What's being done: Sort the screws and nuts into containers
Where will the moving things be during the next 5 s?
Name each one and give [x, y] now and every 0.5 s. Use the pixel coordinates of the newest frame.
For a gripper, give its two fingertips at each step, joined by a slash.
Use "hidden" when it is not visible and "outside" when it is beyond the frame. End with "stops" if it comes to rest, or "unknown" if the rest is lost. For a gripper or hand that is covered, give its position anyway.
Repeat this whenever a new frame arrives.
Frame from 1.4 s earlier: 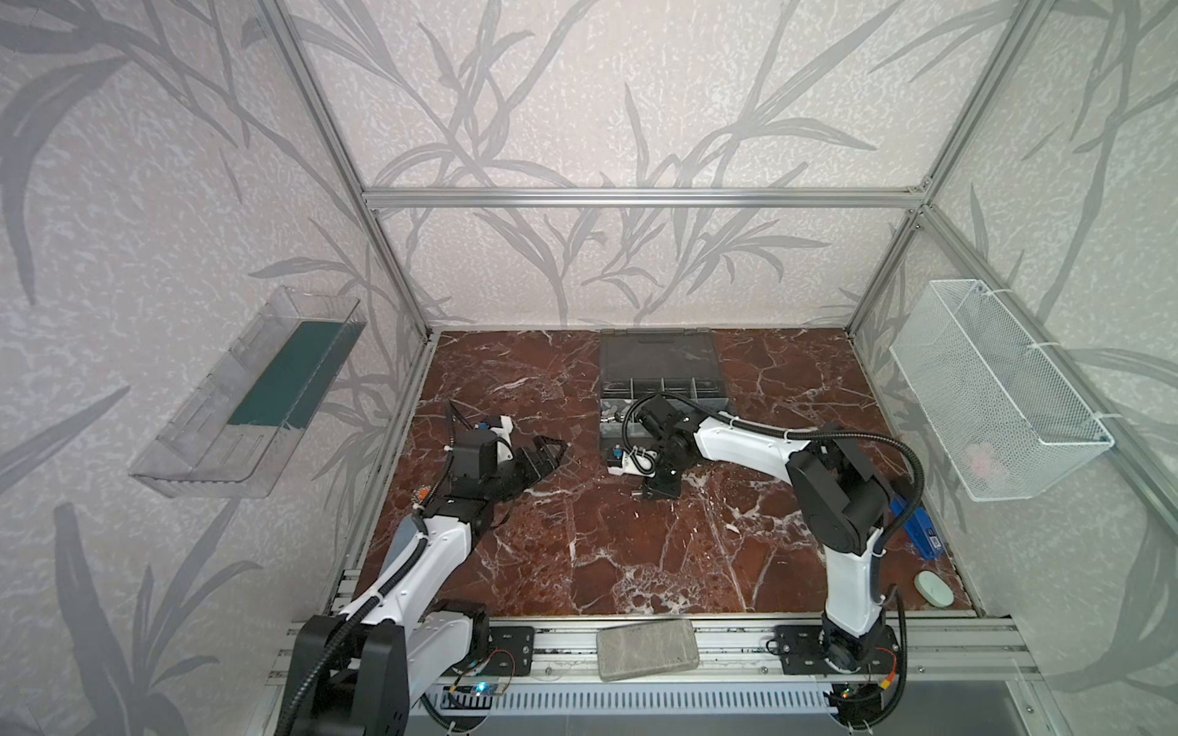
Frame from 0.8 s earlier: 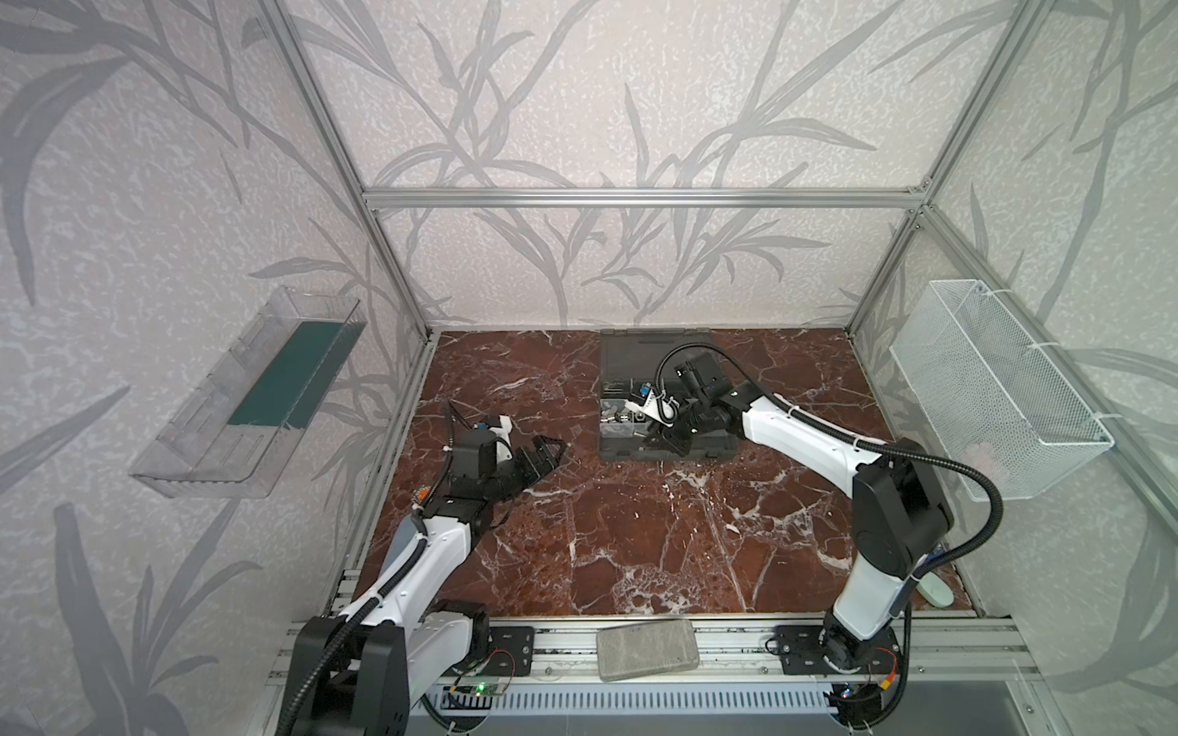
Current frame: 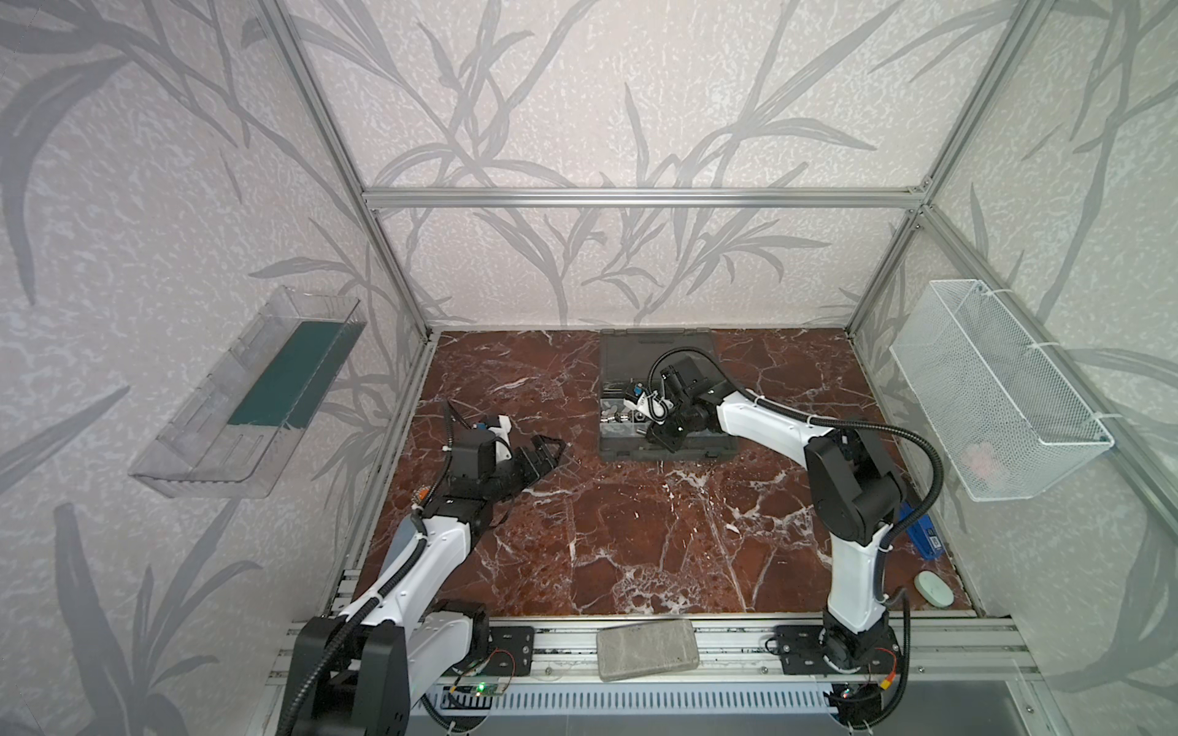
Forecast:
left gripper: [548, 443]/[558, 464] [548, 443]/[558, 464] [547, 439]/[556, 460] [539, 421]/[547, 446] [528, 411]/[536, 438] [516, 421]/[523, 447] [515, 429]/[520, 455] stops
right gripper: [650, 442]/[653, 432] [651, 442]/[655, 432] [667, 439]/[668, 428] [728, 440]/[720, 419] [773, 460]/[764, 432] [764, 461]/[758, 434] [763, 460]/[758, 432] stops

